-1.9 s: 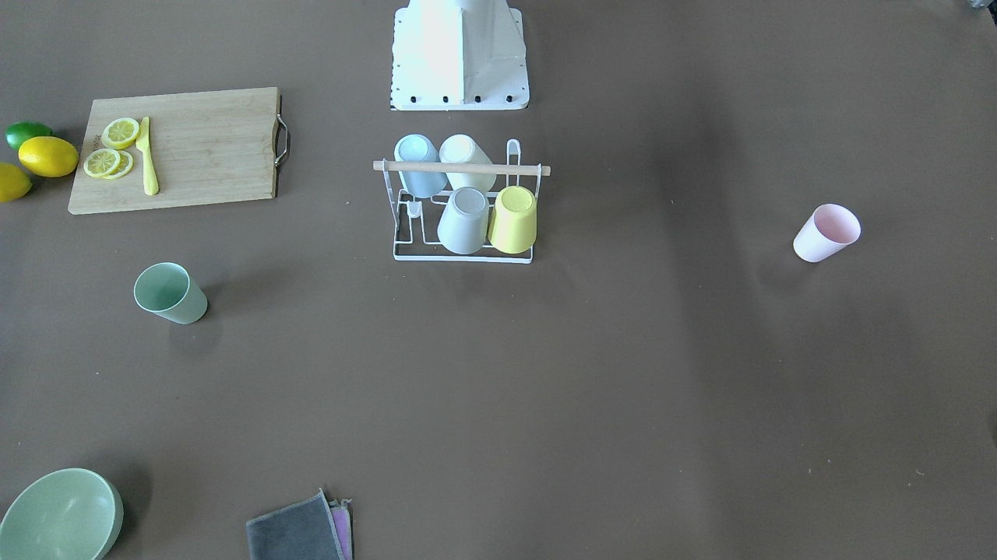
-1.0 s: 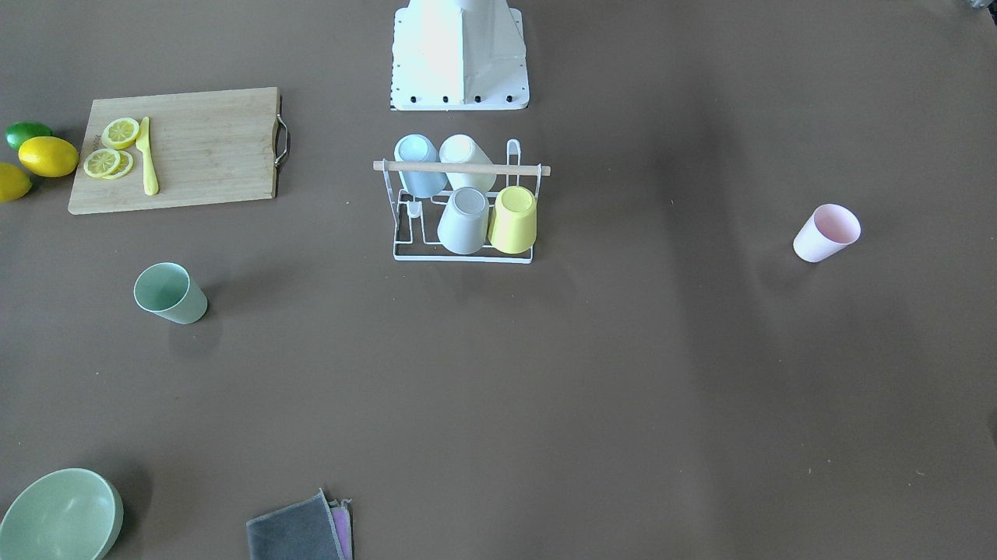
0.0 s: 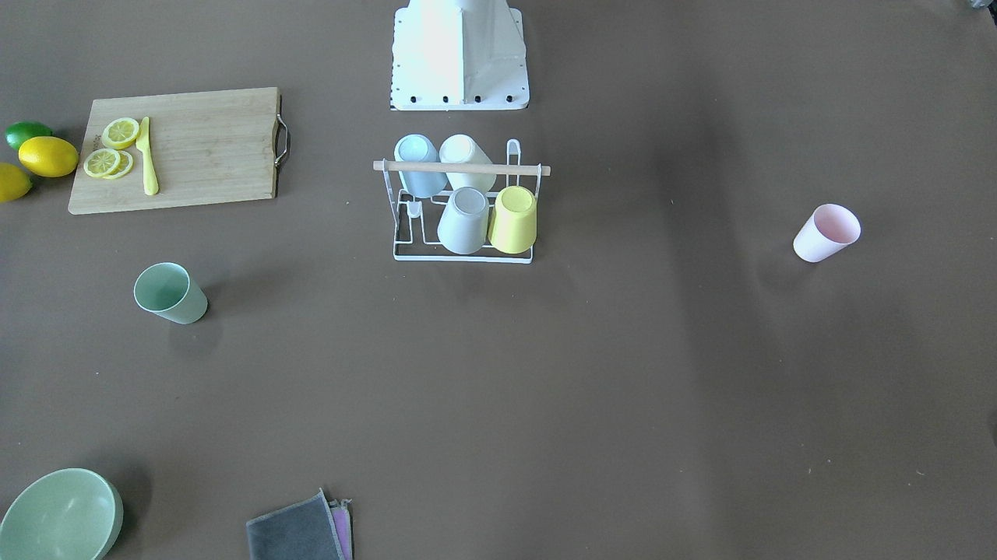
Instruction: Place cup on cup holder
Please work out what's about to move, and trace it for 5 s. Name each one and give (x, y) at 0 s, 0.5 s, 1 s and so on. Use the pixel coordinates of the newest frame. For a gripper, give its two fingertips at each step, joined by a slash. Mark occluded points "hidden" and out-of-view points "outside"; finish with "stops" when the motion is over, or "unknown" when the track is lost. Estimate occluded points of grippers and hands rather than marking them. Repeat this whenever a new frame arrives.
robot's left gripper: outside outside outside outside outside outside/(991, 226) (972, 266)/(908, 267) (922, 294)/(861, 293) (916, 291)/(857, 292) (904, 285)/(849, 289) (892, 283)/(839, 288)
robot's right gripper: outside outside outside outside outside (73, 266)/outside (134, 286)/(59, 309) (192, 316)/(122, 342) (228, 309)/(169, 342) (226, 296)/(178, 337) (221, 286)/(184, 333)

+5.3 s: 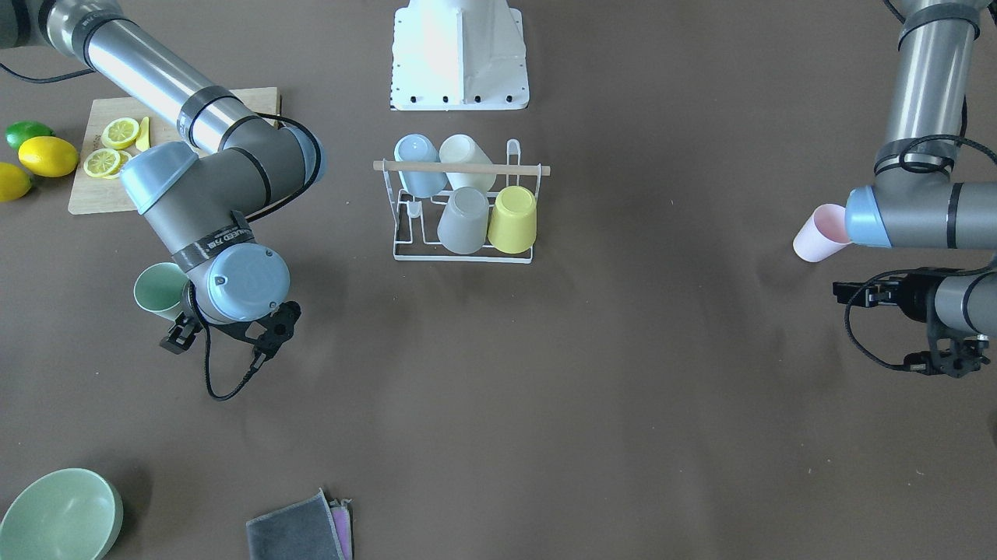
green cup: (170, 292) (168, 292) (166, 290) (159, 285) (156, 282) (146, 278) (123, 273) (100, 268) (83, 263) (76, 257) (70, 252)
robot's left gripper: (881, 282)/(828, 286) (858, 272)/(806, 274) (849, 264)/(798, 260) (849, 258)/(799, 250) (852, 257)/(801, 248) (846, 255)/(796, 246) (838, 252)/(788, 242) (835, 248)/(786, 238) (833, 246)/(784, 236) (836, 245)/(789, 234) (829, 240)/(794, 232)
robot's right gripper: (214, 282)/(182, 330) (210, 278)/(180, 326) (202, 274)/(172, 322) (196, 270)/(166, 317) (191, 266)/(162, 313) (186, 268)/(158, 311) (170, 271)/(146, 306) (147, 268)/(120, 302) (121, 253)/(88, 288) (123, 241)/(90, 277) (125, 227)/(95, 264)

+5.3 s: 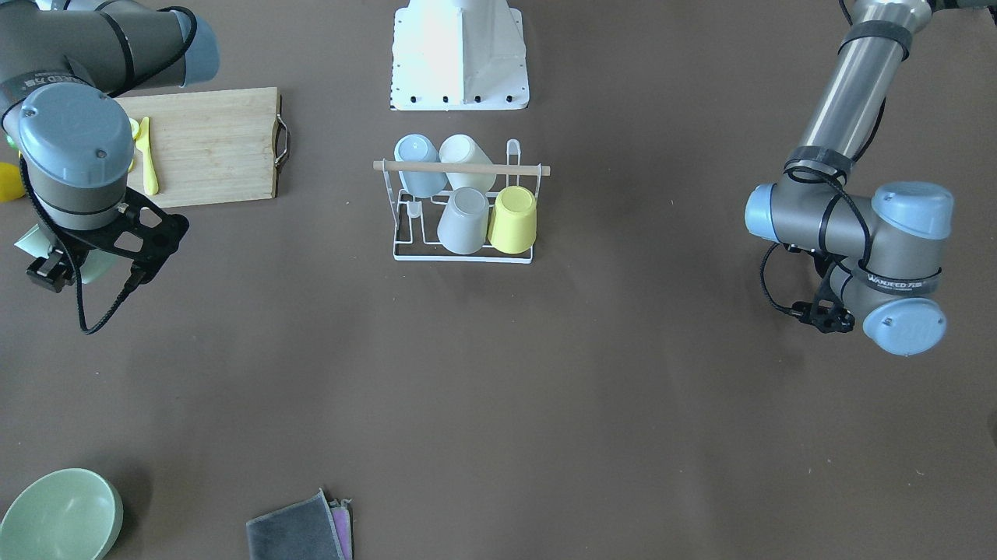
green cup: (65, 249) (92, 262) (118, 275) (156, 282) (221, 271) (269, 252) (317, 234) (363, 220) (396, 221) (430, 222) (428, 218)
pink cup: hidden hidden hidden (886, 273) (877, 310) (799, 295) (721, 280) (656, 257) (648, 195) (640, 134) (587, 109)
robot's left gripper: (830, 232)/(794, 224) (852, 233)/(816, 224) (879, 261)/(841, 248) (905, 304)/(863, 284) (889, 351)/(842, 332) (790, 371)/(744, 350) (682, 334)/(644, 305) (648, 272)/(618, 234) (631, 208)/(604, 162) (633, 174)/(603, 125) (581, 144)/(549, 100)
robot's right gripper: (106, 239)/(75, 277) (108, 259)/(80, 298) (143, 277)/(118, 317) (191, 277)/(170, 316) (253, 261)/(228, 301) (304, 240)/(275, 280) (348, 220)/(321, 263) (410, 215)/(380, 257) (435, 227)/(403, 266) (460, 227)/(429, 264) (462, 218)/(434, 254)

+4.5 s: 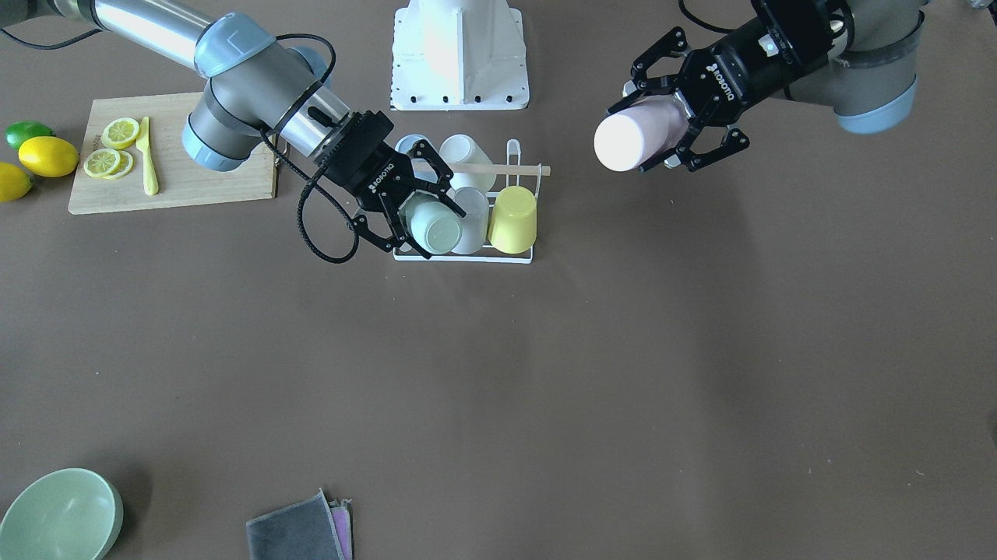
green cup: (430, 222) (428, 218) (426, 214) (425, 212) (425, 209) (428, 206) (428, 200) (423, 208) (414, 224) stops
pink cup: (640, 134) (587, 109) (551, 98) (538, 98) (536, 101) (536, 101) (532, 109) (524, 119) (517, 130) (516, 136) (517, 138)
robot's left gripper: (633, 174)/(603, 125) (581, 144)/(549, 100) (549, 120)/(515, 85) (533, 131)/(500, 100) (540, 126)/(504, 96) (542, 121)/(506, 94) (539, 131)/(504, 105) (528, 142)/(492, 117) (524, 151)/(489, 126) stops
robot's right gripper: (460, 227)/(429, 264) (462, 218)/(434, 254) (452, 219)/(424, 254) (454, 213)/(427, 248) (453, 210)/(426, 246) (455, 208)/(427, 243) (456, 203)/(429, 238) (454, 193)/(424, 234) (453, 187)/(416, 236) (452, 192)/(414, 240) (425, 193)/(383, 243)

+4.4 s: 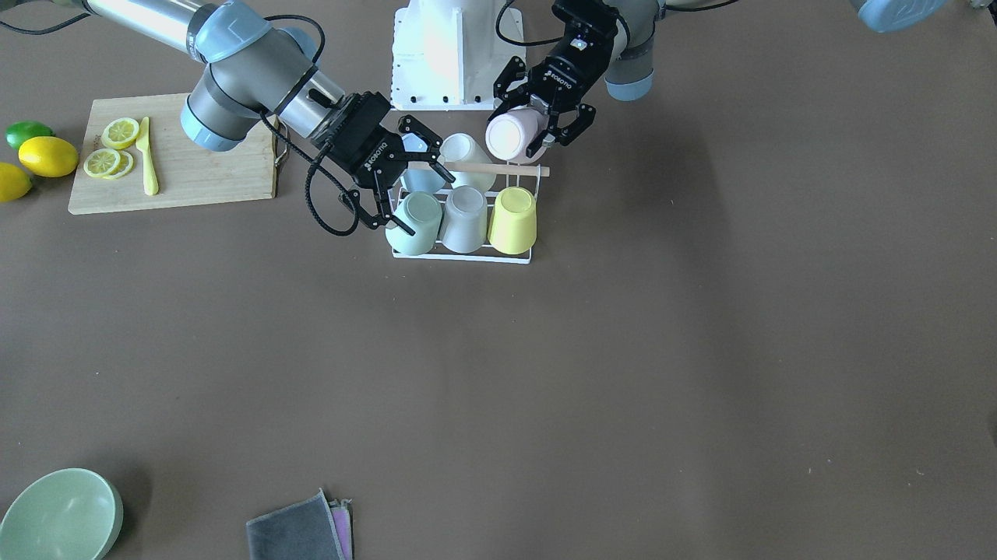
pink cup: (516, 135) (517, 138) (518, 140) (519, 143) (519, 150) (519, 157) stops
robot's left gripper: (524, 156)/(489, 131) (523, 157)/(488, 132) (523, 160)/(488, 136) (526, 162)/(488, 135) (535, 153)/(486, 120) (548, 182)/(494, 152) (601, 260)/(543, 223) (722, 323)/(649, 294) (802, 308)/(727, 291) (855, 275)/(786, 265) (944, 233)/(879, 235)
robot's right gripper: (453, 189)/(416, 238) (438, 193)/(397, 242) (360, 219)/(309, 264) (222, 277)/(151, 307) (3, 300)/outside outside outside outside outside stops

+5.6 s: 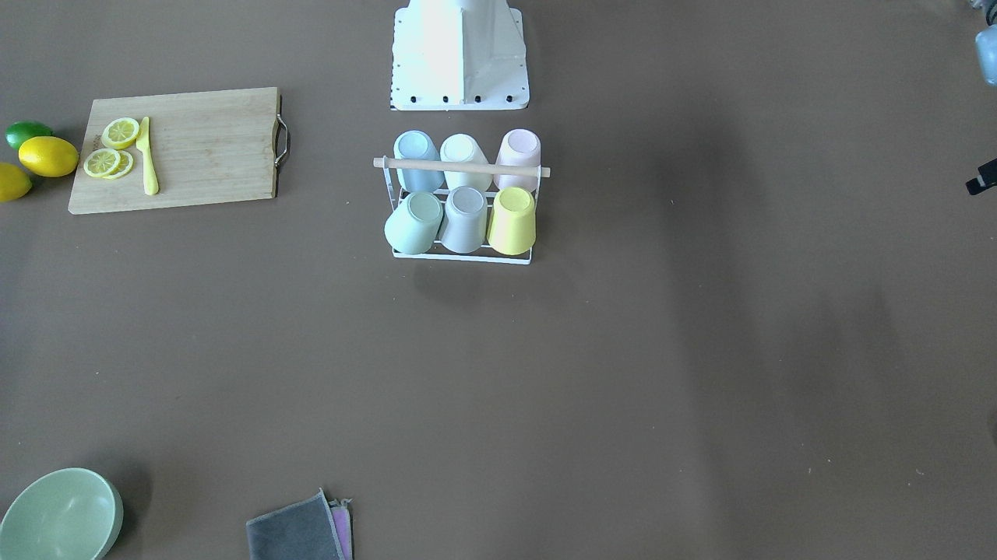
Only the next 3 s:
robot's left gripper: outside/(981, 186) outside outside stops

